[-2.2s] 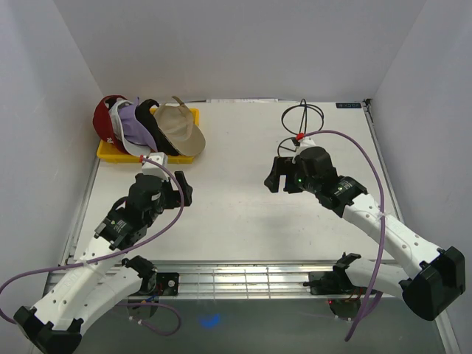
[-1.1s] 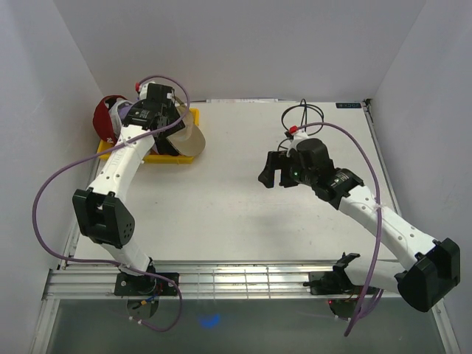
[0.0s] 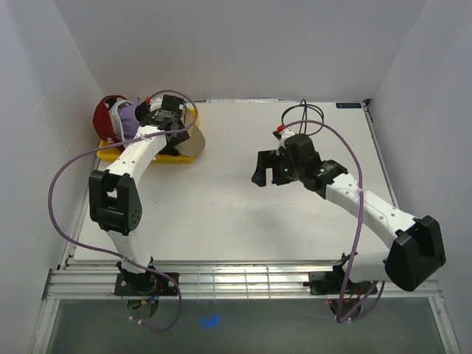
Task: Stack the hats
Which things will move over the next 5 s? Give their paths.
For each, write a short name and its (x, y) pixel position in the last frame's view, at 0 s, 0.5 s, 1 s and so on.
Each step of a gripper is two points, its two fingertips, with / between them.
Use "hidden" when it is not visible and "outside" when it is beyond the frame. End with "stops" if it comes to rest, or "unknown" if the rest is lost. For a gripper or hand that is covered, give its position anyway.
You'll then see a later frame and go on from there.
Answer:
tan cap: (179, 129) (181, 127) (182, 126) (189, 120) (194, 122) (194, 128) (191, 134) (187, 139) (214, 116) (265, 107) (303, 107)
robot's left gripper: (166, 147)/(180, 140) (174, 139)/(174, 139) (175, 134)/(175, 134) (180, 132)/(180, 132) (181, 135)/(181, 135) (180, 139)/(180, 139) (181, 142)/(181, 142) (176, 119)/(193, 110) (177, 73)/(192, 62) (177, 121)/(190, 114) (179, 138)/(192, 132)
robot's right gripper: (252, 179)/(273, 176) (250, 177)/(271, 173) (237, 166)/(255, 157) (200, 158)/(216, 145) (183, 166)/(198, 151) (184, 157)/(196, 146) (191, 155)/(192, 154) (200, 151)/(200, 151) (223, 144)/(223, 144) (283, 101)/(283, 101) (312, 129)/(312, 129)

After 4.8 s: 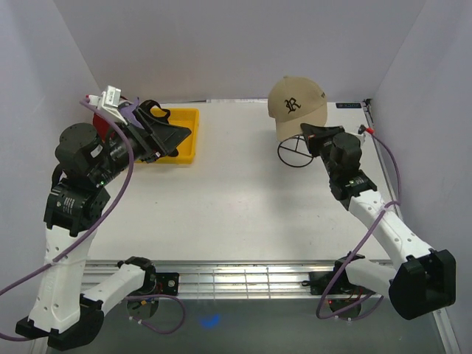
tan cap: (297, 107) (310, 106) (303, 121) (304, 129) (305, 132) (305, 133) (302, 134) stops
robot's left gripper: (176, 134)/(189, 128) (180, 139)/(194, 134) (181, 143)/(195, 137) (182, 146)/(196, 140) (182, 149)/(196, 143) (182, 150)/(196, 144) (182, 153)/(196, 146) (172, 149)/(189, 141) (160, 147)/(177, 137) (154, 139)/(170, 128) (144, 147)/(157, 139)
robot's right gripper: (302, 124)/(302, 124) (317, 130)/(317, 130) (311, 143)/(311, 143) (310, 152)/(310, 152) (311, 153)/(307, 159) (311, 158)/(306, 170) (310, 165)/(305, 179) (302, 160)/(305, 174) (260, 155)/(273, 161) (195, 135)/(210, 133) (154, 147)/(168, 141)

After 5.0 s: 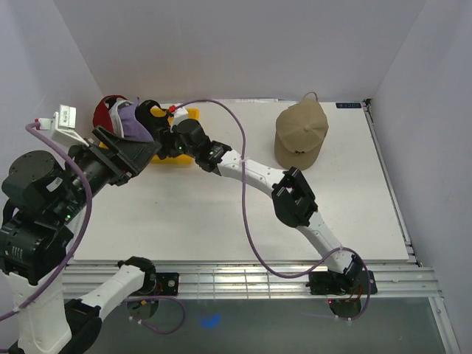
black NY cap: (155, 128) (155, 128) (155, 127) (155, 125) (156, 115) (169, 87) (227, 82) (292, 99) (308, 103) (317, 97) (313, 110)
robot's left gripper: (146, 148)/(159, 141) (149, 160)/(164, 153) (150, 161)/(165, 154) (150, 161)/(165, 154) (149, 160)/(164, 153) (147, 159)/(162, 151) (148, 158)/(162, 151) (160, 164)/(174, 158) (166, 165)/(179, 159) (168, 167)/(181, 161) (169, 168)/(182, 162)
robot's right gripper: (154, 147)/(168, 142) (155, 148)/(169, 143) (155, 142)/(164, 140) (164, 134)/(164, 134) (168, 123)/(168, 123) (181, 91)/(181, 91) (251, 84)/(251, 84) (312, 115)/(312, 116) (330, 128)/(330, 128) (335, 121)/(335, 121) (332, 134)/(332, 134)

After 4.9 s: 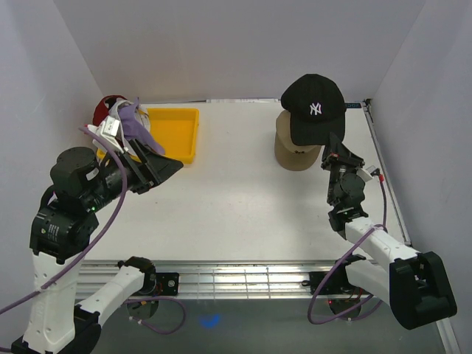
black NY cap: (313, 109) (311, 119) (306, 124) (303, 132) (303, 137) stops
robot's left gripper: (169, 168)/(182, 162) (170, 168)/(183, 162) (171, 167)/(183, 161) (171, 167)/(184, 161) (172, 169)/(185, 162) (171, 169)/(185, 162) (172, 171)/(186, 164) (175, 173)/(188, 165) (178, 171)/(191, 164) stops
robot's right gripper: (332, 133)/(332, 133) (328, 143)/(328, 144) (321, 148)/(321, 148) (316, 158)/(316, 158) (314, 166)/(314, 166) (315, 167)/(308, 176) (317, 164)/(310, 181) (320, 162)/(323, 182) (312, 104)/(329, 115) (296, 109)/(316, 114) (300, 122)/(318, 126)

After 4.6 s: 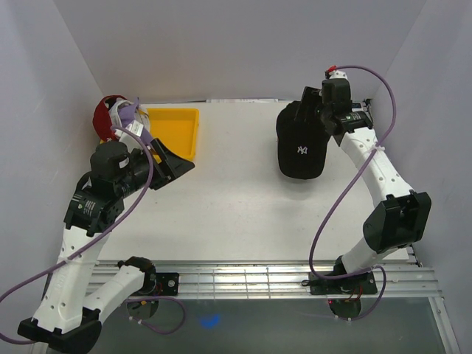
robot's left gripper: (180, 171)/(193, 164) (180, 173)/(193, 166) (180, 174)/(194, 167) (178, 174)/(193, 165) (177, 171)/(192, 162) (160, 162)/(176, 152) (136, 139)/(151, 127) (132, 136)/(146, 127) (134, 134)/(146, 126) (142, 135)/(143, 135) (144, 133)/(144, 133)
robot's right gripper: (298, 114)/(318, 119) (301, 124)/(318, 128) (305, 125)/(323, 131) (303, 126)/(324, 133) (305, 124)/(327, 131) (311, 114)/(334, 120) (285, 125)/(305, 125) (279, 130)/(299, 129) (278, 131)/(298, 130) (275, 135)/(294, 133) (261, 139)/(279, 135)

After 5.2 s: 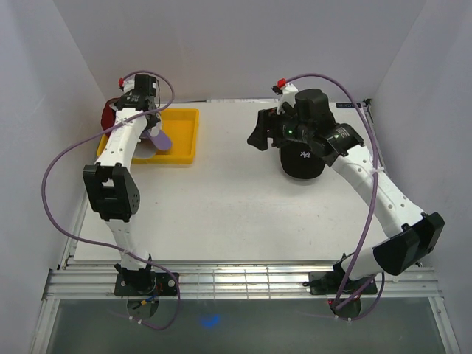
purple LA cap: (150, 124) (161, 123) (168, 125) (175, 127) (179, 130) (177, 135) (172, 138) (178, 133) (236, 94) (296, 64) (319, 74)
robot's left gripper: (144, 129)/(144, 129) (148, 123)/(148, 123) (152, 127)/(152, 127) (157, 137)/(157, 137) (160, 138)/(160, 138) (160, 139)/(160, 139) (164, 139)/(170, 135) (155, 109)/(168, 97) (145, 102)/(157, 92) (164, 132)/(175, 124) (173, 144)/(184, 137)
robot's right gripper: (248, 140)/(265, 135) (217, 139)/(234, 131) (171, 160)/(186, 148) (152, 157)/(168, 142) (159, 155)/(173, 142) (170, 152)/(171, 152) (177, 151)/(177, 151) (189, 146)/(189, 146) (262, 96)/(262, 96) (303, 100)/(303, 100) (330, 94)/(330, 94)

